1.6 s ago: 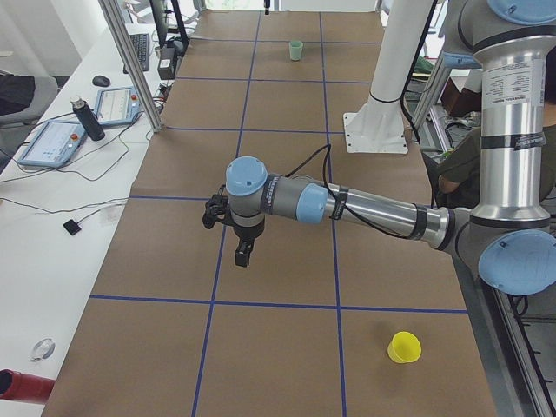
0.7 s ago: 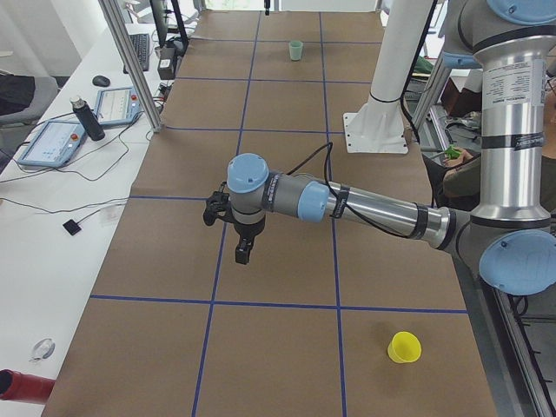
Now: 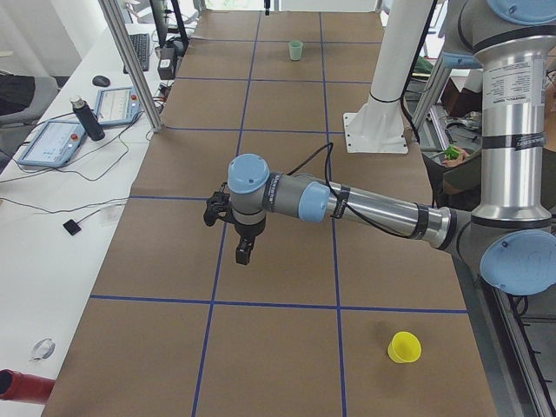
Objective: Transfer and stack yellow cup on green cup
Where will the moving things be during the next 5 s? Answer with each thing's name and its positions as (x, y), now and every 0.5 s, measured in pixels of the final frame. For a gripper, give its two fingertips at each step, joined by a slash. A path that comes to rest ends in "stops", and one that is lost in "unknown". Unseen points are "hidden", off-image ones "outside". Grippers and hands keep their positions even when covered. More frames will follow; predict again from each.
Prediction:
robot's left gripper: (246, 260)/(256, 233) (247, 261)/(256, 234) (251, 266)/(260, 238) (260, 263)/(261, 236) (263, 266)/(253, 245) (275, 268)/(254, 255) (308, 282)/(282, 280) (344, 300)/(315, 306) (371, 308)/(344, 320) (391, 312)/(366, 326) (398, 327)/(373, 341)
robot's right gripper: (268, 18)/(267, 12) (268, 18)/(267, 12) (268, 18)/(267, 12) (268, 18)/(267, 12) (268, 18)/(267, 12) (268, 18)/(266, 11) (265, 19)/(263, 11) (264, 24)/(261, 16) stops

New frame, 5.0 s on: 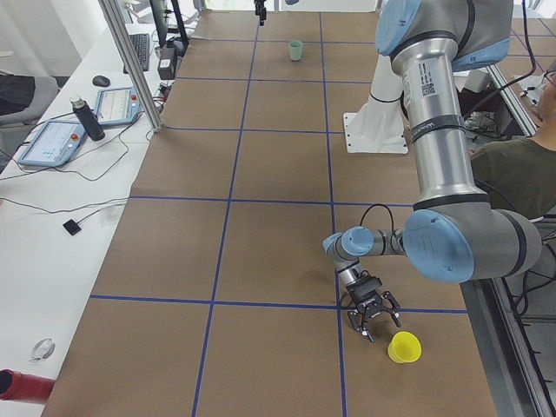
yellow cup: (404, 347) (404, 347) (404, 347) (406, 347) (412, 350) (423, 355) (423, 342) (414, 334) (365, 312) (314, 277) (265, 233)
robot's left gripper: (398, 328)/(373, 341) (406, 337)/(381, 351) (409, 340)/(384, 353) (412, 341)/(387, 354) (417, 347)/(399, 356) (426, 353)/(407, 361) (428, 339)/(407, 348) (419, 328)/(398, 337) (377, 309)/(356, 315) (325, 288)/(305, 288) (273, 244)/(257, 239)

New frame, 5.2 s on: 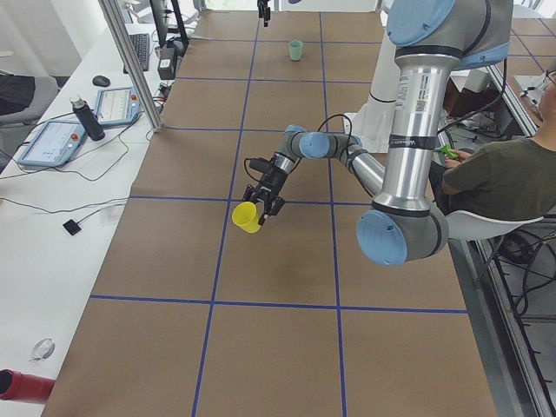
yellow cup: (247, 217) (238, 177) (230, 138) (231, 115) (239, 99) (247, 93) (253, 90) (258, 89) stops
robot's left gripper: (259, 226)/(245, 219) (245, 176)/(237, 168) (233, 140)/(231, 131) (233, 124)/(236, 115) (241, 109)/(247, 101) (249, 102)/(257, 94) (254, 101)/(262, 93) (261, 98)/(269, 92) stops
robot's right gripper: (267, 30)/(262, 22) (267, 31)/(261, 24) (264, 35)/(258, 29) (264, 36)/(256, 31) (261, 39)/(254, 34) (253, 53)/(248, 49) (243, 68)/(241, 63) (247, 76)/(246, 71) (249, 79)/(248, 73) (255, 83)/(254, 77) (258, 83)/(257, 78)

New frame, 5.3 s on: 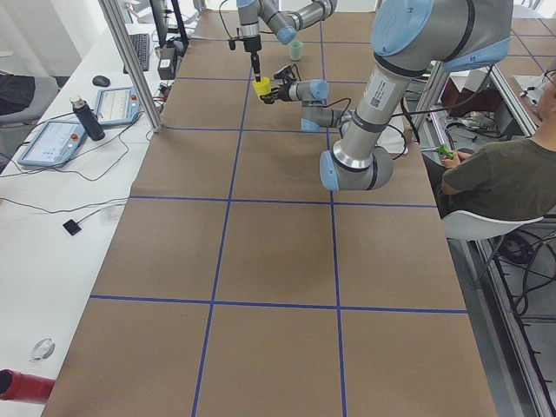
yellow cup: (261, 88) (262, 87) (262, 86) (263, 81) (266, 61) (268, 42) (277, 31) (287, 30) (292, 32) (293, 34) (294, 35)
robot's left gripper: (261, 98)/(270, 91) (261, 97)/(270, 91) (261, 97)/(271, 90) (261, 96)/(273, 86) (258, 95)/(270, 86) (240, 106)/(251, 95) (213, 142)/(221, 127) (191, 179)/(197, 163) (185, 203)/(191, 184) stops
robot's right gripper: (260, 84)/(259, 81) (261, 84)/(261, 82) (262, 84)/(262, 83) (260, 79)/(260, 79) (252, 54)/(252, 53) (259, 36)/(259, 36) (278, 26)/(278, 26) (289, 26)/(289, 26) (291, 29)/(291, 28) (293, 31)/(292, 30) (294, 32)/(294, 32)

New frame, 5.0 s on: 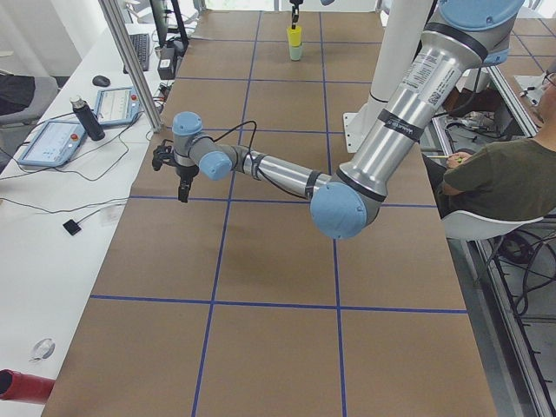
yellow cup: (295, 36) (295, 40) (295, 44) stops
robot's left gripper: (185, 201)/(191, 182) (185, 201)/(190, 181) (183, 208)/(190, 188) (192, 237)/(201, 214) (217, 256)/(228, 231) (224, 275)/(236, 247) (226, 280)/(237, 251) (240, 289)/(250, 259) stops
robot's right gripper: (294, 32)/(294, 32) (295, 35)/(294, 34) (294, 36)/(292, 30) (279, 38)/(278, 31) (264, 30)/(264, 23) (264, 22)/(264, 15) (266, 20)/(266, 13) (268, 17)/(269, 10) (272, 15)/(272, 9) stops

